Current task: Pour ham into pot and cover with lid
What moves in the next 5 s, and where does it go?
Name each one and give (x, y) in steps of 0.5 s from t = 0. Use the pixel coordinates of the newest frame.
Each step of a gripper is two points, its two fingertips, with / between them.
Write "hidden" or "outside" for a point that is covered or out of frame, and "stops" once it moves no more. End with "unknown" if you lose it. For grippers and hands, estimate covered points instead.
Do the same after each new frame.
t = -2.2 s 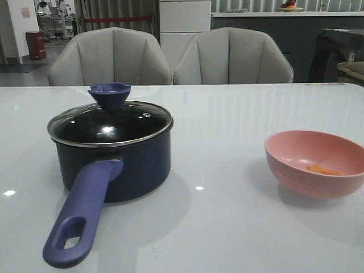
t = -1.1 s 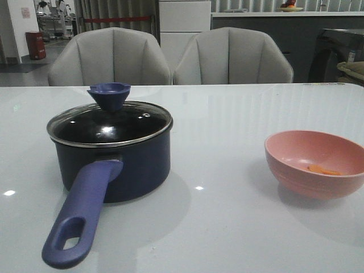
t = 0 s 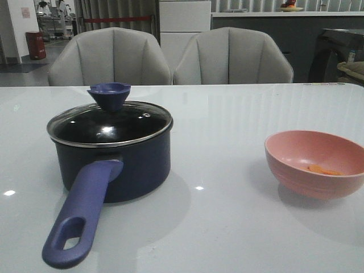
glass lid with blue knob: (110, 119) (110, 119) (110, 119) (110, 119) (110, 119) (110, 119) (110, 119) (110, 119) (110, 119) (110, 119) (101, 105)
robot's left gripper: outside outside outside outside (50, 28)/(100, 14) (105, 62)/(151, 54) (110, 88)/(155, 84) (109, 97)/(155, 94) (116, 98)/(148, 96) (117, 96)/(148, 93) (121, 79)/(152, 76)

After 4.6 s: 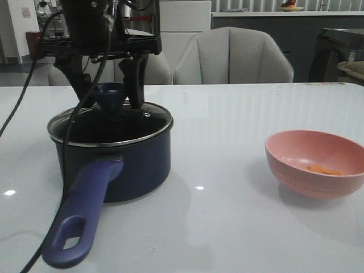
glass lid with blue knob: (110, 119) (100, 102) (89, 85) (29, 88) (10, 128) (6, 158) (6, 165) stops
robot's left gripper: (117, 95)/(148, 93) (120, 79)/(151, 76) (98, 61)/(129, 61) outside/(26, 55) outside outside outside outside outside outside outside

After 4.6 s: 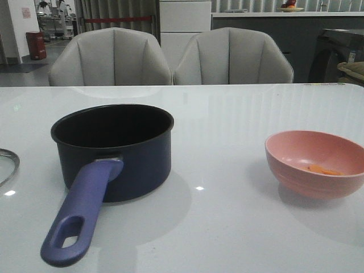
pink bowl: (316, 164) (316, 164) (316, 164) (316, 164) (316, 164) (316, 164) (311, 144) (294, 100) (199, 54) (132, 33) (112, 35)
orange ham slices: (322, 172) (322, 172) (322, 172) (322, 172) (322, 172) (322, 172) (314, 154) (293, 112) (198, 71) (132, 57) (115, 67)
robot's right gripper: outside outside outside outside outside (356, 152)/outside (352, 170)/outside (329, 96)/(342, 97) (224, 32)/(237, 32) (160, 13)/(172, 13) (150, 29)/(161, 24)

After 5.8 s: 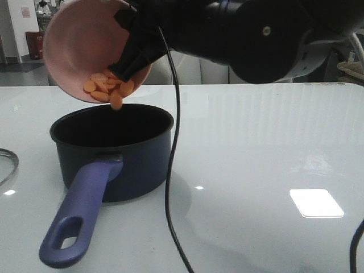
pink bowl: (98, 50) (88, 32) (105, 40) (147, 58) (217, 59) (281, 88) (315, 135) (317, 165) (317, 168) stops
orange ham slices: (108, 88) (100, 112) hidden hidden hidden hidden hidden hidden hidden hidden hidden
robot's right gripper: (119, 17)/(128, 6) outside (153, 4)/outside (162, 51)/(173, 47) (244, 43)/(254, 41) (321, 84)/(333, 84) outside (346, 146)/outside (333, 66)/outside outside outside

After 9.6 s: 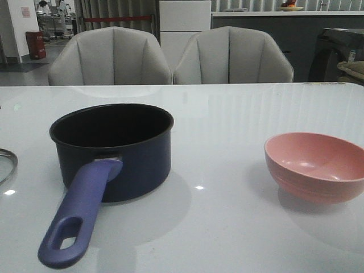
glass lid with blue knob: (6, 165) (7, 165) (8, 158) (13, 128) (19, 98) (62, 90) (91, 90) (106, 100) (109, 105) (112, 110) (113, 112)
robot's left gripper: outside outside outside outside outside/(24, 71) (65, 58)/(91, 55) (96, 60)/(121, 57) (117, 76)/(143, 74) (115, 75)/(140, 74) (118, 84)/(143, 83) (118, 86)/(144, 84)

